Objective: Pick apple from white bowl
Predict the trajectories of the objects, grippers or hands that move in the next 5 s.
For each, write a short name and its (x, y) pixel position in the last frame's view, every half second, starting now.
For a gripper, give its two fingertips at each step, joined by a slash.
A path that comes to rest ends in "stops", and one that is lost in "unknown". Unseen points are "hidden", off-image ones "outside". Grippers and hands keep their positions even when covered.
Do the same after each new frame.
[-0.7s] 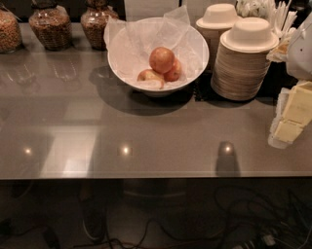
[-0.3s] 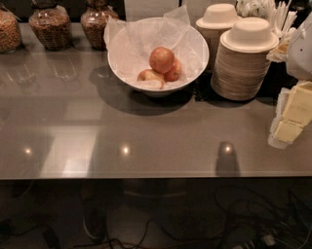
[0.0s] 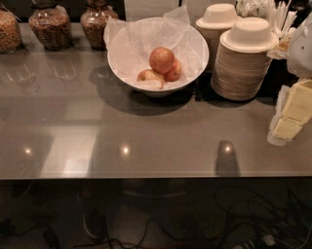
robot gripper: (276, 143)/(270, 55) (247, 113)/(240, 25) (225, 95)/(215, 11) (207, 83)/(192, 5) (188, 71)/(170, 0) (188, 73)/(165, 2) (186, 75)/(161, 8) (183, 76)/(157, 16) (180, 78)/(154, 24) (176, 78)/(150, 26) (174, 80)/(147, 31)

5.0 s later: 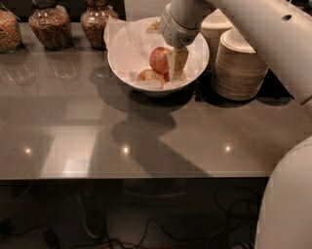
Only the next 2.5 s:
red apple: (162, 60) (162, 60) (162, 60) (162, 59) (165, 58) (167, 56)
robot gripper: (174, 80)/(147, 31) (174, 82)/(148, 36) (172, 83)/(149, 41) (166, 78)/(151, 47) (167, 75)/(154, 48) (170, 74)/(157, 46)

